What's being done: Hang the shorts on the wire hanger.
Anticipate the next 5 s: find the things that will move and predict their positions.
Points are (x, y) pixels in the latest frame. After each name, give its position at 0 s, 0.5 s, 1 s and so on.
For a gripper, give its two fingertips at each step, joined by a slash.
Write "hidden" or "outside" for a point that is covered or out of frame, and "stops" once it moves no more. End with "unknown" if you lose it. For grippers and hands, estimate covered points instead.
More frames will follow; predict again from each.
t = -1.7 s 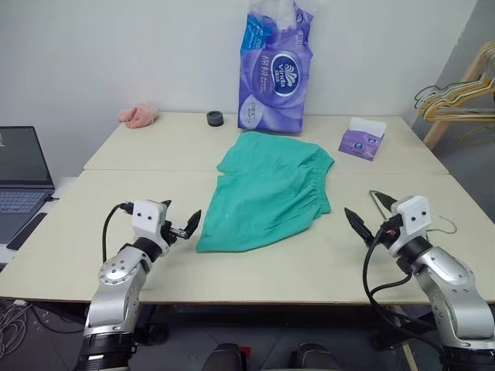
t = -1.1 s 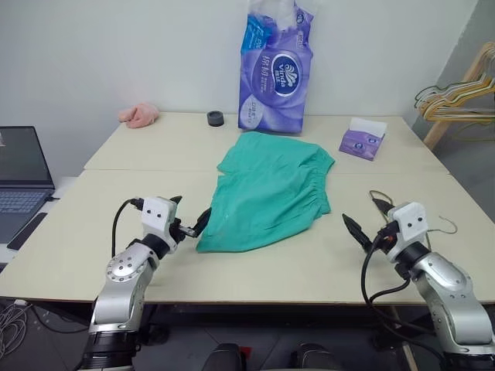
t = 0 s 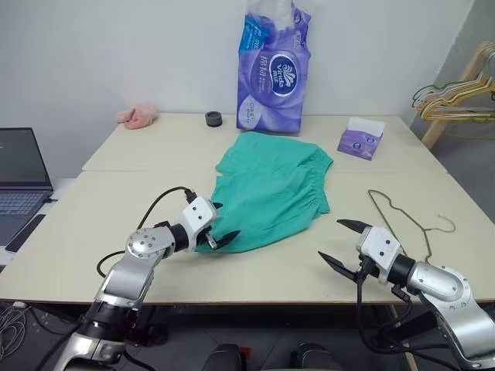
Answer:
green shorts: (267, 192) (265, 188) (263, 185) (260, 181) (256, 184) (251, 208) (254, 240) (261, 254) (266, 262) stops
olive green wire hanger: (408, 226) (405, 225) (402, 224) (399, 223) (396, 221) stops
left gripper: (223, 204)/(241, 230) (220, 209)/(233, 227) (218, 214)/(226, 223) (214, 213)/(219, 217) (209, 222)/(214, 225) (202, 268)/(206, 274) (195, 309)/(199, 320) (199, 324)/(201, 340) (211, 318)/(212, 340) (234, 280)/(234, 310) (257, 242)/(256, 279)
right gripper: (317, 251)/(336, 220) (314, 242)/(329, 213) (311, 233)/(322, 205) (305, 222)/(313, 201) (305, 209)/(308, 202) (317, 228)/(319, 225) (332, 270)/(334, 266) (343, 285)/(347, 277) (354, 286)/(363, 275) (368, 265)/(384, 252) (381, 245)/(404, 229)

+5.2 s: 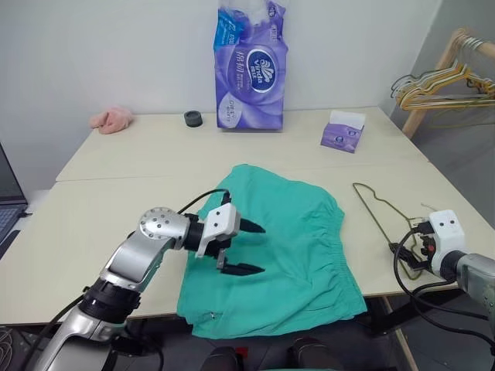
olive green wire hanger: (395, 223) (412, 227) (412, 227) (413, 228) (409, 227) (408, 222) (392, 195) (339, 185) (292, 192) (278, 199) (278, 196)
left gripper: (266, 231)/(265, 270) (277, 218)/(279, 257) (282, 214)/(285, 253) (283, 215)/(286, 254) (285, 218)/(288, 257) (285, 215)/(289, 254) (261, 180)/(273, 211) (237, 170)/(251, 193) (238, 191)/(249, 215) (246, 217)/(250, 235) (247, 224)/(251, 230)
right gripper: (388, 244)/(412, 227) (403, 251)/(416, 242) (404, 259)/(409, 255) (414, 262)/(429, 253) (420, 264)/(432, 256) (424, 259)/(429, 255) (418, 229)/(421, 224) (381, 201)/(382, 197) (342, 193)/(342, 189) (328, 192)/(327, 187) (325, 204)/(325, 192)

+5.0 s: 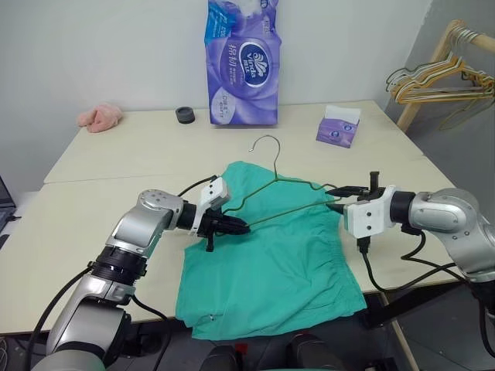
olive green wire hanger: (278, 196) (286, 212) (295, 219) (298, 226) (315, 225) (382, 230) (407, 264) (401, 261) (405, 265) (392, 264) (393, 261)
left gripper: (247, 224)/(251, 230) (250, 237)/(252, 243) (256, 240)/(258, 247) (256, 235)/(258, 246) (254, 210)/(260, 234) (233, 191)/(243, 214) (259, 210)/(266, 236) (258, 207)/(264, 232) (256, 206)/(263, 230) stops
right gripper: (325, 204)/(325, 192) (337, 226)/(341, 193) (328, 241)/(331, 216) (326, 245)/(329, 240) (341, 251)/(344, 246) (393, 273)/(396, 269) (408, 311)/(411, 307) (398, 307)/(401, 303) (399, 311)/(402, 307) (388, 310)/(391, 307) (391, 307)/(394, 303)

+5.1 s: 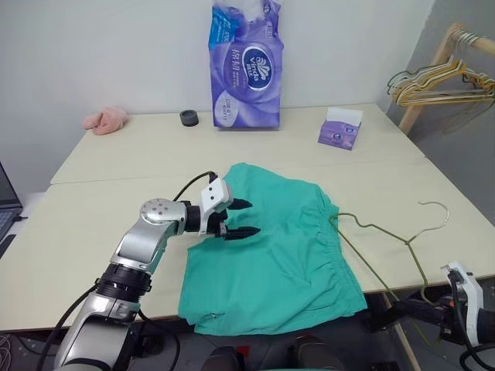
green shorts: (268, 257) (268, 257) (268, 257) (267, 257) (267, 256) (265, 250) (254, 260) (249, 263) (249, 262) (251, 262) (244, 260)
olive green wire hanger: (394, 260) (397, 268) (385, 256) (371, 245) (360, 228) (345, 200) (308, 212) (297, 220) (295, 218) (298, 213) (284, 193)
left gripper: (253, 205)/(261, 230) (252, 206)/(260, 230) (250, 201)/(259, 225) (249, 197)/(258, 221) (249, 195)/(258, 219) (253, 152)/(261, 184) (265, 183)/(255, 217) (261, 202)/(253, 239) (255, 224)/(255, 229) (257, 229)/(258, 233) (248, 216)/(249, 220)
right gripper: (392, 306)/(395, 302) (396, 315)/(399, 311) (383, 301)/(386, 297) (371, 290)/(374, 286) (362, 273)/(365, 269) (356, 243)/(359, 238) (335, 241)/(337, 237) (327, 243)/(329, 238) (327, 240)/(329, 234) (337, 243)/(339, 216) (333, 271)/(352, 249)

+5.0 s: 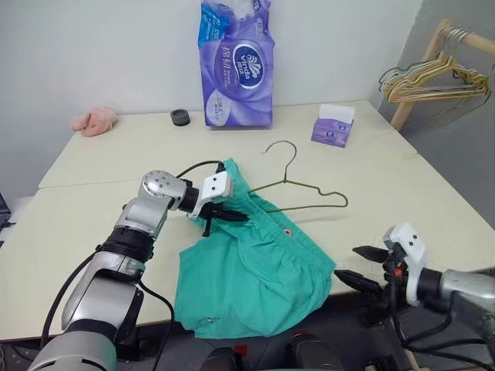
green shorts: (244, 260) (245, 260) (244, 260) (275, 253) (292, 250) (293, 250) (303, 244) (308, 247) stops
olive green wire hanger: (284, 193) (283, 193) (283, 193) (297, 182) (291, 197) (290, 205) (301, 205) (306, 211) (309, 221) stops
left gripper: (248, 216)/(249, 220) (248, 216)/(248, 220) (248, 216)/(248, 220) (258, 207)/(260, 211) (248, 216)/(249, 220) (247, 219)/(247, 223) (259, 220)/(260, 224) (265, 228)/(265, 232) (266, 235)/(267, 239) stops
right gripper: (333, 271)/(352, 249) (313, 281)/(333, 266) (306, 277)/(316, 274) (351, 244)/(357, 242) (364, 231)/(368, 228) (358, 231)/(362, 227) (342, 219)/(347, 211) (333, 230)/(340, 206) (360, 247)/(368, 213) (339, 249)/(350, 214) (336, 245)/(351, 215)

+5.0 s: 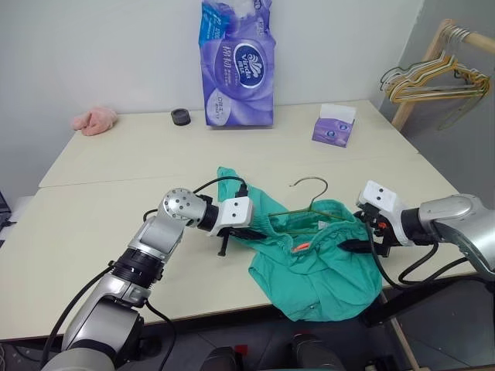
green shorts: (309, 249) (308, 248) (313, 246) (319, 243) (350, 254) (421, 228) (479, 198) (483, 220) (483, 226) (481, 230) (478, 233)
olive green wire hanger: (309, 220) (306, 216) (315, 207) (328, 197) (391, 199) (472, 179) hidden hidden hidden hidden hidden
left gripper: (266, 235)/(267, 239) (265, 231)/(266, 235) (247, 201)/(254, 217) (230, 169)/(241, 195) (283, 162)/(295, 195) (337, 144)/(349, 185) (370, 129)/(379, 179) (382, 130)/(388, 183) (395, 145)/(397, 202) (401, 142)/(403, 199) (407, 139)/(410, 196)
right gripper: (336, 245)/(351, 215) (333, 234)/(340, 226) (342, 232)/(348, 225) (352, 230)/(358, 225) (395, 248)/(402, 243) (470, 237)/(477, 233) outside outside outside outside outside

